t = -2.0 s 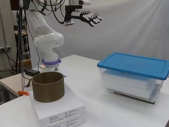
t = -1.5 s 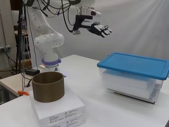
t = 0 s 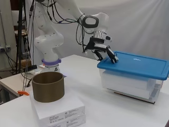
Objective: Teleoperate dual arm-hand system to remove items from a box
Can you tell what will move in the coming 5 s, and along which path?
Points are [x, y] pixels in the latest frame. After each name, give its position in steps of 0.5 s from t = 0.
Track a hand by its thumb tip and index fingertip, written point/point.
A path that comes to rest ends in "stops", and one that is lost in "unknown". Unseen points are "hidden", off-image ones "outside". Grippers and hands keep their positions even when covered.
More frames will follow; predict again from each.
blue plastic lid: [136, 65] [145, 58] [158, 47] [132, 46] [116, 52] hidden hidden hidden hidden hidden hidden
red snack packet: hidden [130, 70] [130, 70] [130, 70] [130, 70] [130, 70] [130, 70] [130, 70] [129, 70] [126, 70] [126, 70]
five-fingered robot hand: [102, 61]/[113, 63] [109, 42]/[119, 40] [141, 30]/[146, 26] [128, 23]/[134, 18] [110, 33]/[116, 31] [111, 27]/[130, 26] [118, 42]/[131, 43] [125, 57]/[132, 61] [128, 66]/[131, 69] [127, 62]/[130, 65] [130, 60]/[131, 65]

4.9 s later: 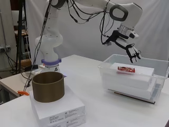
red snack packet: [126, 70] [126, 70] [119, 68] [114, 67] [114, 68] [115, 69] [114, 70] [113, 70] [114, 69] [109, 67] [96, 62]
five-fingered robot hand: [132, 58]/[133, 63] [124, 67]/[125, 71] [116, 55]/[118, 58] [109, 46]/[113, 48] [112, 53]/[115, 56] [115, 60]/[116, 63] [116, 64]/[117, 69] [113, 65]/[118, 72] [117, 59]/[122, 65] [109, 62]/[114, 68] [94, 59]/[98, 65]

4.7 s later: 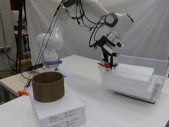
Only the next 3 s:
red snack packet: [107, 66] [88, 59] [69, 53] [51, 51] [44, 63] hidden hidden
five-fingered robot hand: [106, 63]/[111, 70] [86, 57]/[90, 62] [66, 51]/[69, 54] [47, 51]/[49, 52] [41, 65]/[43, 68] [51, 51]/[56, 55] [64, 26]/[67, 27]

